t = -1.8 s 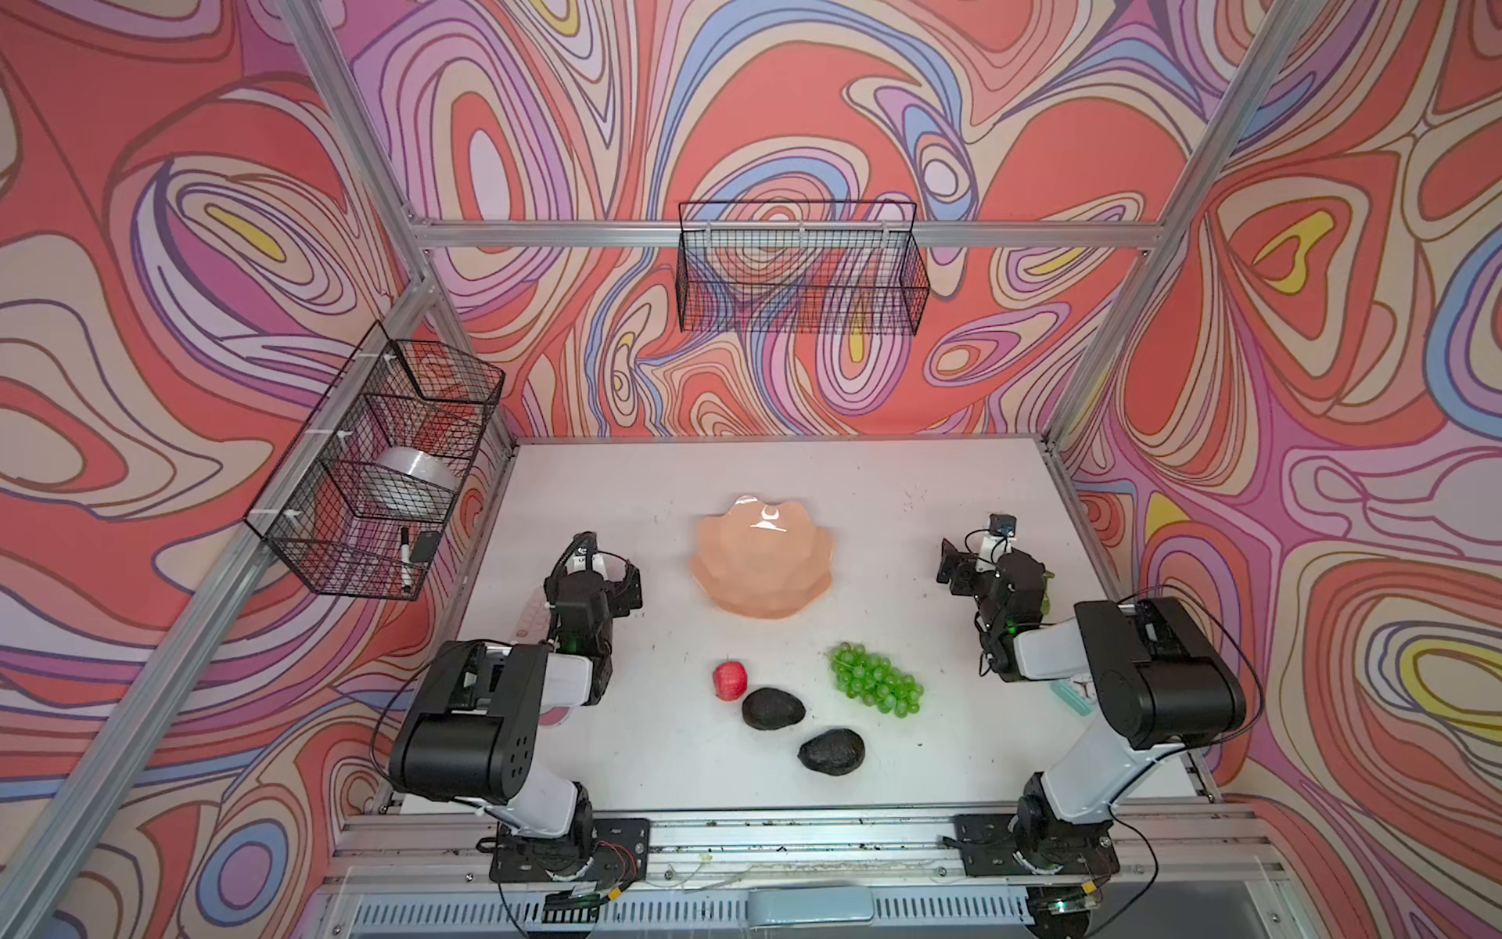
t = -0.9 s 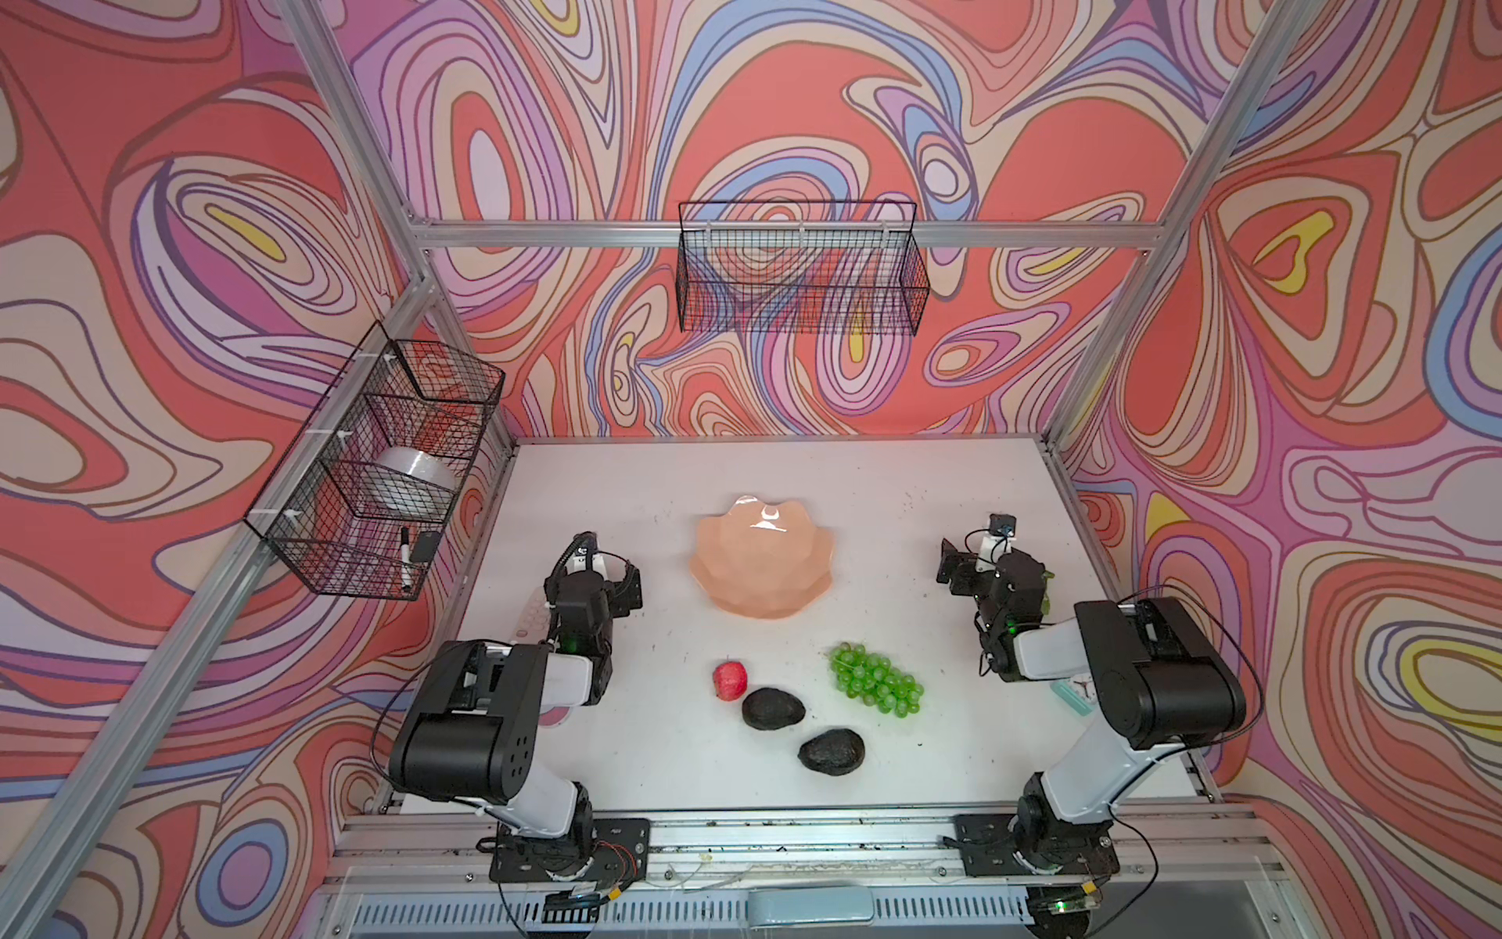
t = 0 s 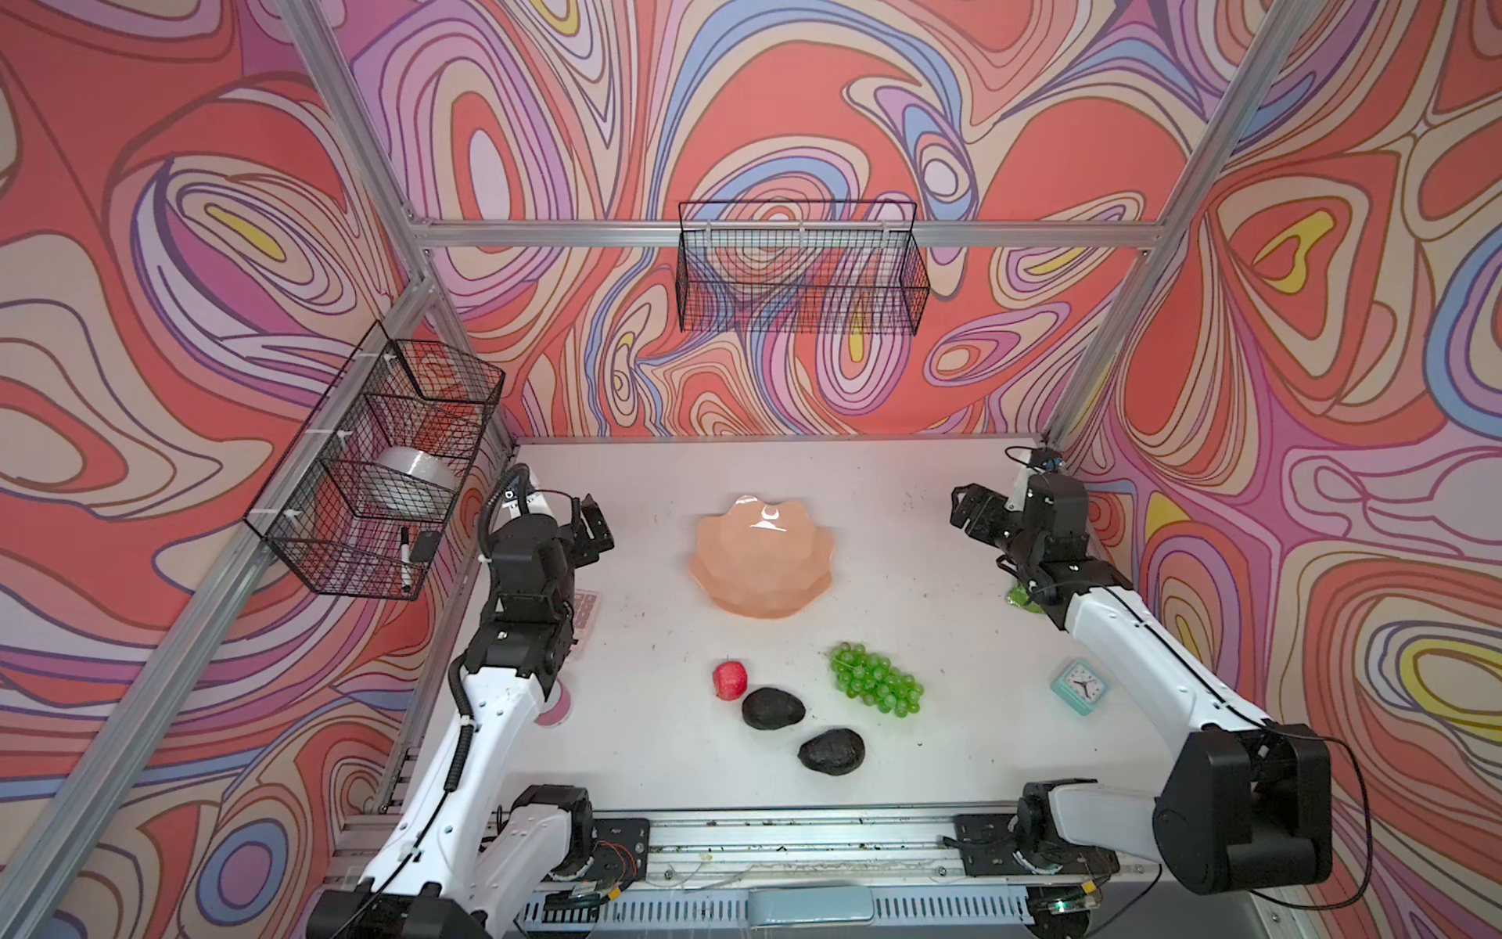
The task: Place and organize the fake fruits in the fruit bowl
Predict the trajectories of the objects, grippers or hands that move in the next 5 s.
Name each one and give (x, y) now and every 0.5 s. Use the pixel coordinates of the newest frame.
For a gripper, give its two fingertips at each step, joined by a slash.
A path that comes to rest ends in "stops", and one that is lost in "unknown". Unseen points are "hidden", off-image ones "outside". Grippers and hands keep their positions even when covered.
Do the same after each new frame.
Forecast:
dark avocado: (831, 751) (831, 751) (831, 751) (831, 751) (831, 751) (819, 710) (789, 602) (770, 547) stops
left gripper: (509, 498)/(591, 495) (526, 500)/(603, 498) (524, 502)/(600, 499) (523, 502)/(598, 500) (523, 502)/(598, 500) (523, 504)/(598, 501) (522, 505)/(596, 502) (522, 506)/(595, 504) (524, 508)/(597, 506) (532, 514)/(601, 516) (631, 575)/(663, 600)
right gripper: (955, 488)/(997, 498) (842, 667)/(854, 639) (824, 748)/(825, 706) (820, 788)/(812, 736) (826, 781)/(819, 730) (814, 736)/(807, 689) (784, 625)/(777, 582) (765, 568)/(761, 530) (760, 574)/(756, 535) (754, 575)/(747, 535) (782, 537)/(778, 497)

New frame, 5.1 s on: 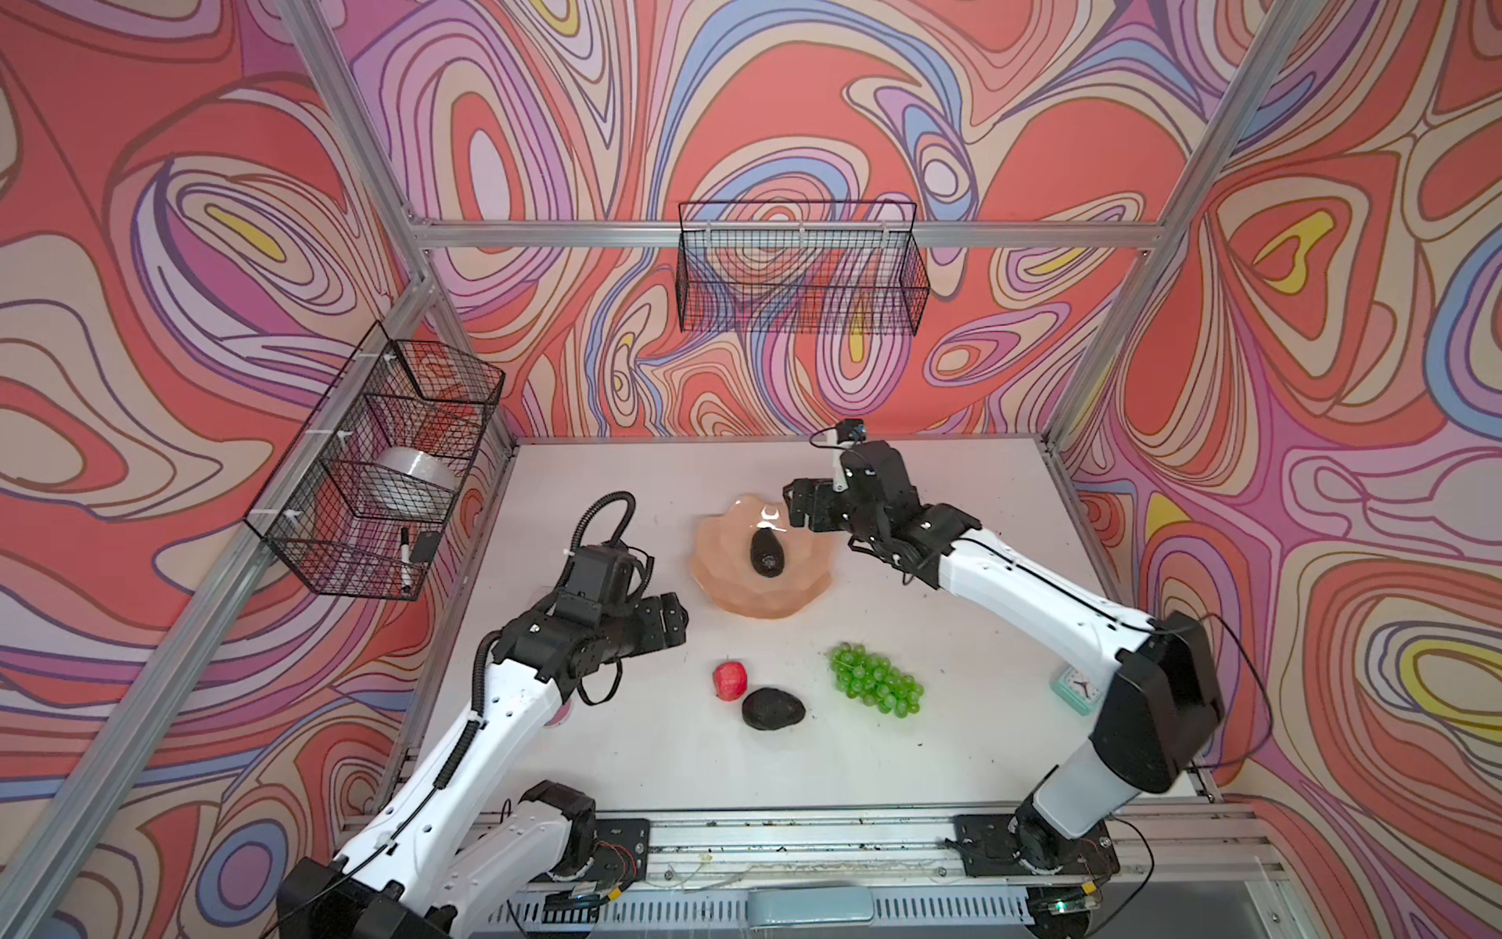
small red apple: (730, 678) (730, 678) (730, 681) hidden hidden hidden (737, 577) stops
left gripper: (666, 596)/(685, 629) (728, 639)/(730, 676) (744, 643)/(740, 681) (729, 593)/(724, 631) (740, 553)/(732, 591) (753, 546)/(744, 582) (756, 556)/(742, 589) (762, 552)/(742, 591) (676, 490)/(703, 503) (577, 490)/(632, 492) (564, 493)/(622, 495)
right gripper: (793, 523)/(791, 484) (831, 542)/(829, 500) (831, 545)/(829, 505) (831, 545)/(829, 505) (835, 547)/(833, 506) (840, 551)/(838, 509) (840, 556)/(838, 514) (840, 559)/(838, 516) (811, 646)/(791, 607) (788, 736)/(766, 694) (775, 742)/(756, 695)

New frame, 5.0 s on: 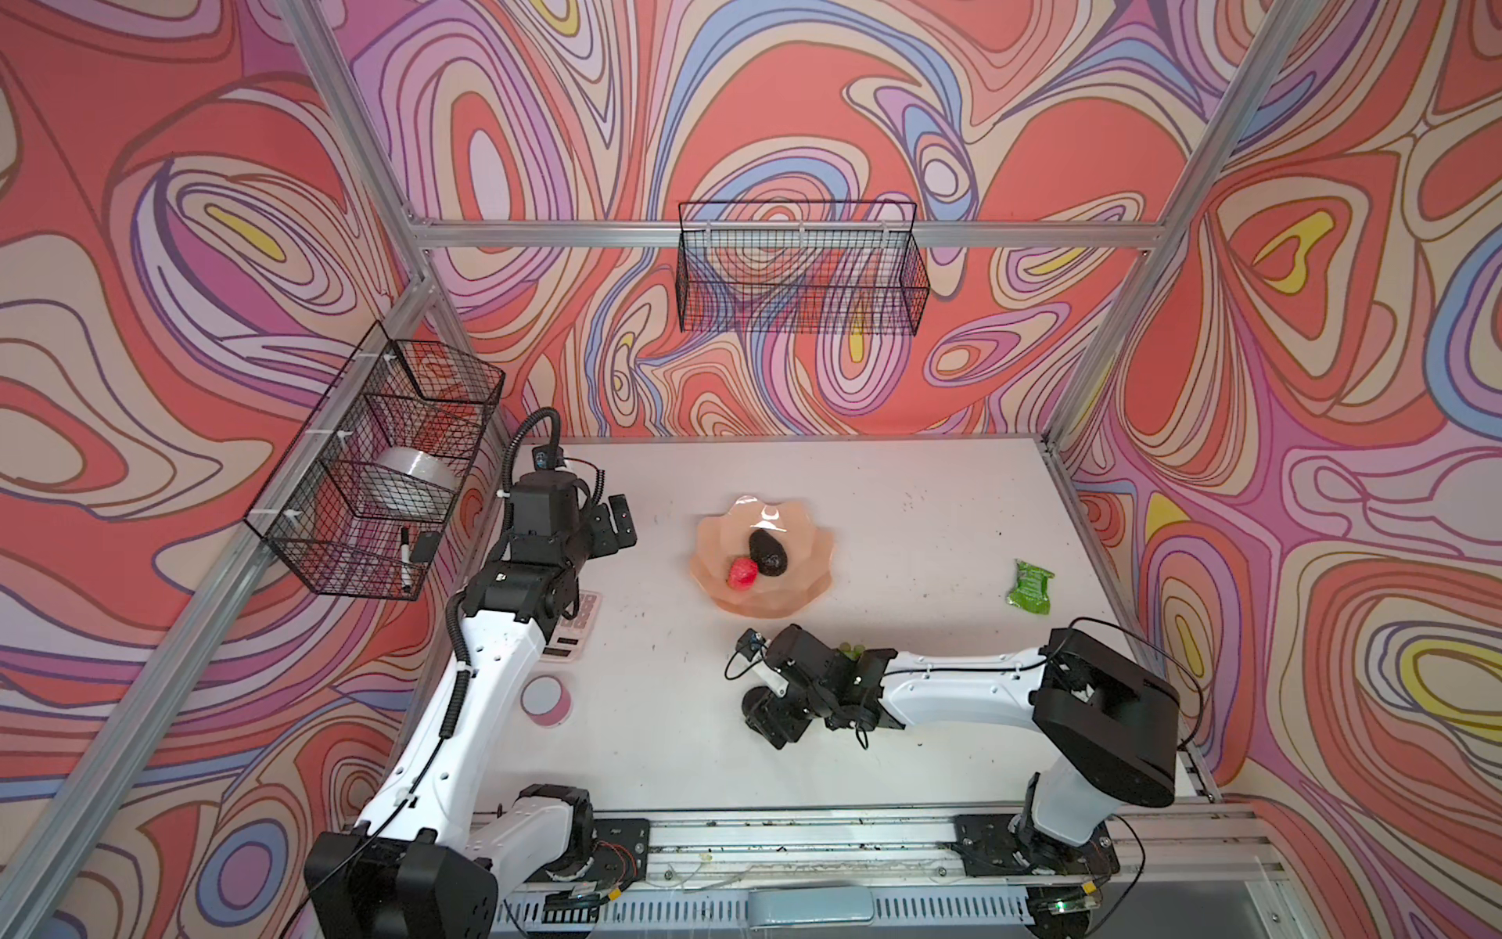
dark avocado: (772, 707) (779, 671) (785, 580) (778, 586) (770, 583) stops
right gripper: (774, 742)/(756, 695) (781, 702)/(758, 657) (789, 609)/(764, 565) (782, 611)/(758, 569) (783, 611)/(763, 569) (799, 607)/(788, 566) (848, 673)/(831, 633) (857, 698)/(842, 658) (854, 709)/(845, 667) (852, 704)/(842, 662) (850, 697)/(840, 655)

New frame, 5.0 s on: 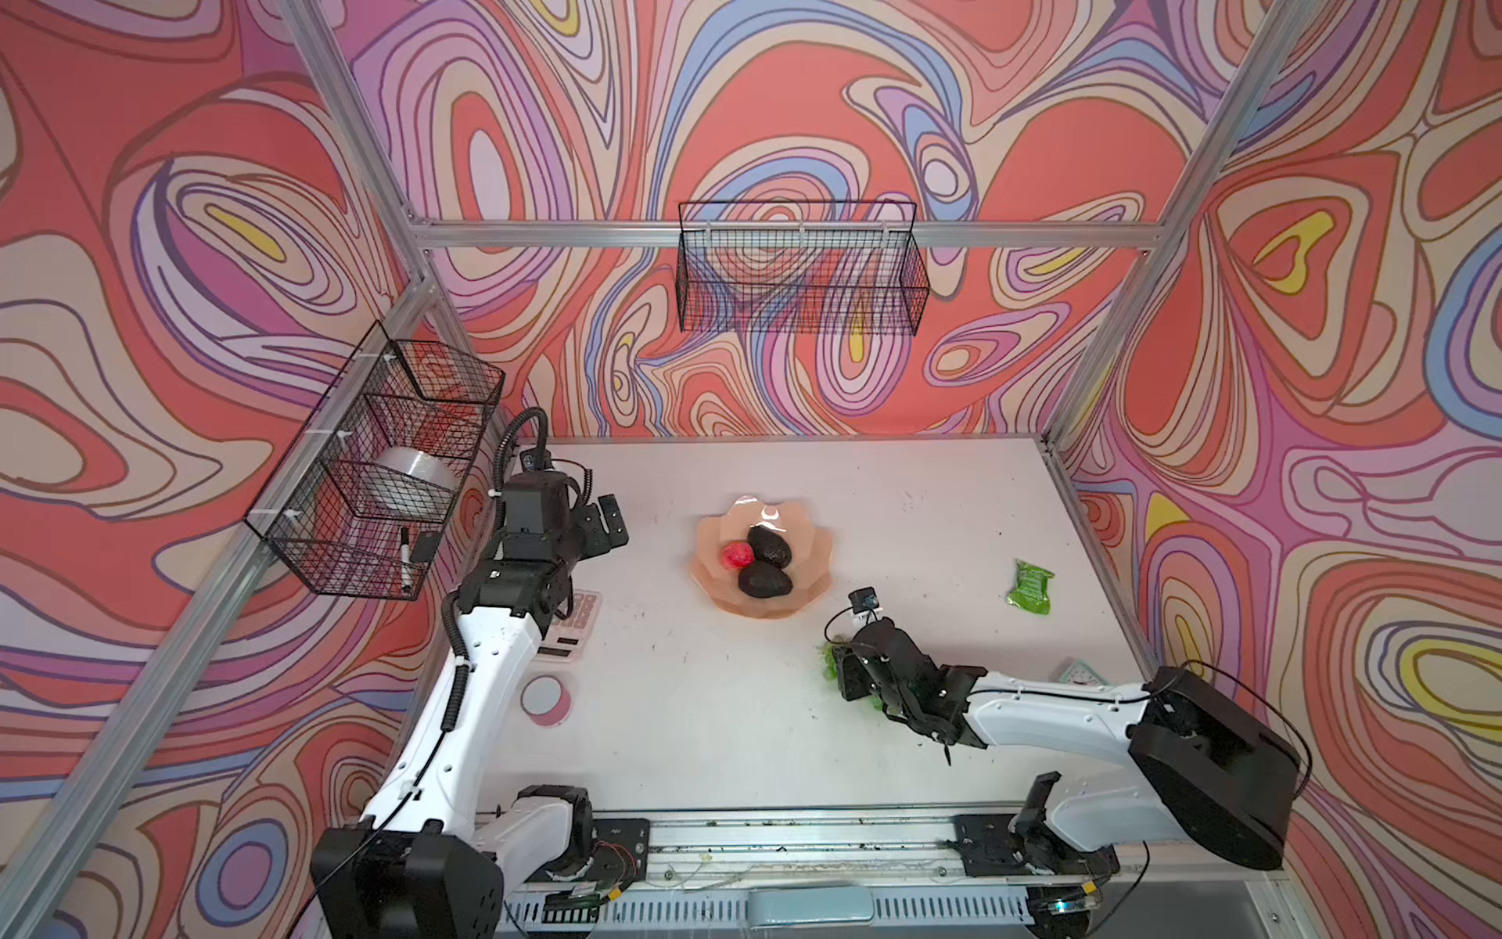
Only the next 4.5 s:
green grape bunch: (861, 676) (850, 633) (821, 559) (784, 556) stops
left gripper: (554, 493)/(613, 495) (554, 493)/(613, 495) (554, 493)/(613, 495) (554, 493)/(612, 495) (554, 493)/(611, 495) (556, 510)/(620, 509) (560, 547)/(643, 537) (550, 581)/(641, 572) stops
right gripper: (850, 697)/(840, 655) (841, 654)/(834, 607) (814, 577)/(807, 530) (769, 568)/(764, 528) (760, 561)/(753, 521) (804, 551)/(816, 526) (903, 550)/(961, 550) (949, 551)/(1031, 567) stops

